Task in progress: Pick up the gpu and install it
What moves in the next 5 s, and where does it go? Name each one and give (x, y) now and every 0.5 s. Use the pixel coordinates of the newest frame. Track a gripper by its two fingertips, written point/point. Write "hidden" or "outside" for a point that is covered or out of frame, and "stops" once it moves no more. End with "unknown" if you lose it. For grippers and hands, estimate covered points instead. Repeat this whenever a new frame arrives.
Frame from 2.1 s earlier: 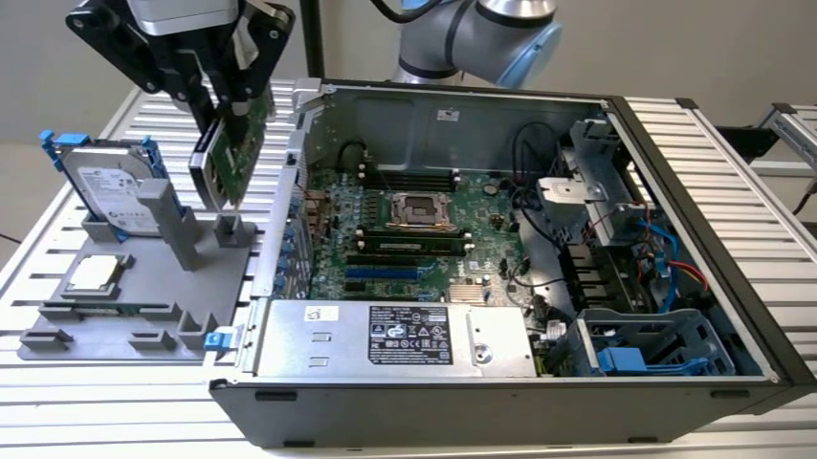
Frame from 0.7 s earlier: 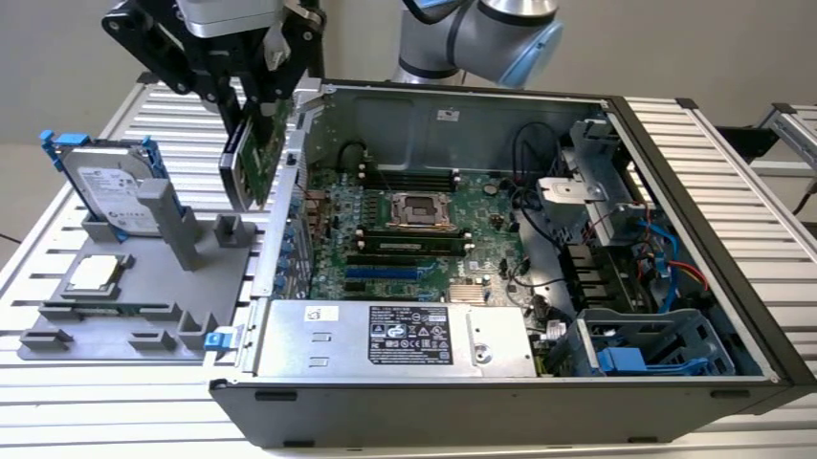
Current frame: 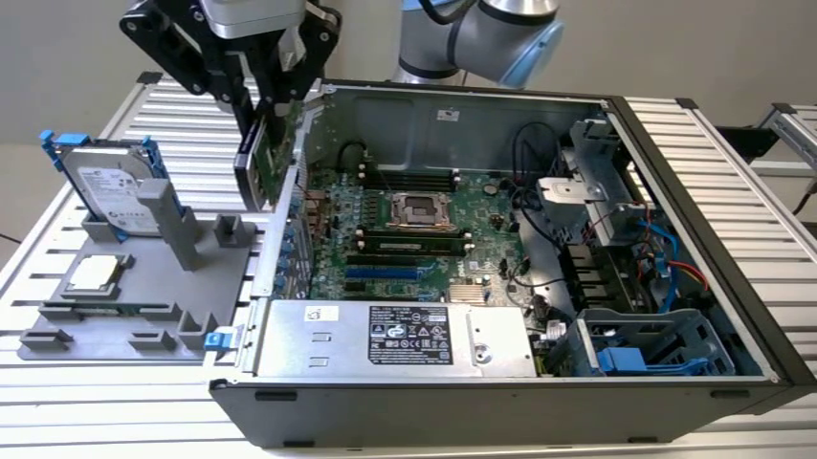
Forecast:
graphics card: (269, 144) (277, 143) (285, 143) (293, 143) (301, 143) (308, 143) (316, 142) (324, 142) (332, 142) (340, 142) (348, 142)
gripper: (269, 138)/(269, 138) (278, 138)/(278, 138) (287, 138)/(287, 138) (296, 139)/(296, 139) (304, 139)/(304, 139) (312, 139)/(312, 139) (320, 139)/(320, 139) (328, 139)/(328, 139) (337, 140)/(337, 140) (345, 140)/(345, 140) (354, 140)/(354, 140)

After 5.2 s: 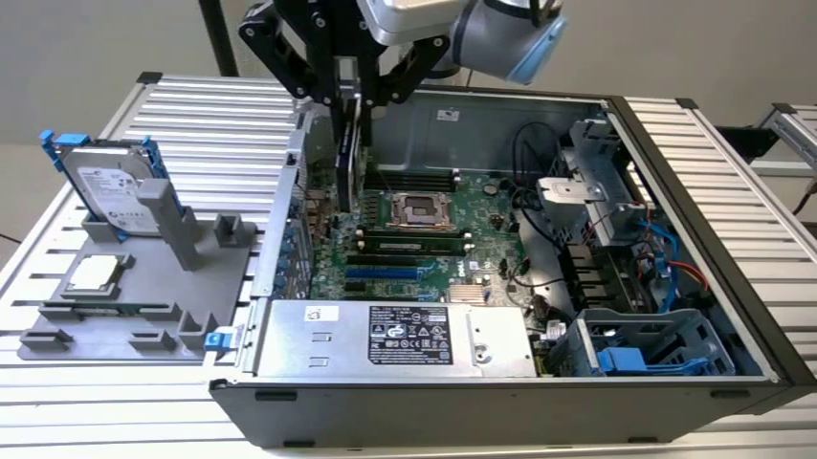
graphics card: (351, 142) (361, 142) (371, 142) (381, 142) (391, 142) (400, 142) (409, 142) (417, 142) (426, 142) (434, 142) (442, 142)
gripper: (357, 140)/(357, 140) (366, 140)/(366, 140) (375, 140)/(375, 140) (386, 141)/(386, 141) (395, 141)/(395, 141) (404, 141)/(404, 141) (412, 141)/(412, 141) (420, 142)/(420, 142) (427, 142)/(427, 142) (436, 142)/(436, 142) (443, 142)/(443, 142)

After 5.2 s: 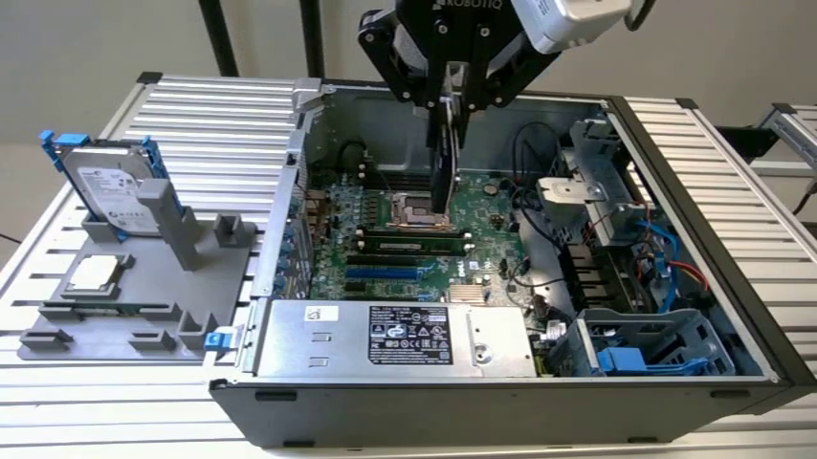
graphics card: (446, 142) (453, 142) (461, 142) stops
gripper: (446, 142)/(446, 142) (454, 142)/(454, 142) (460, 143)/(460, 143) (466, 143)/(466, 143) stops

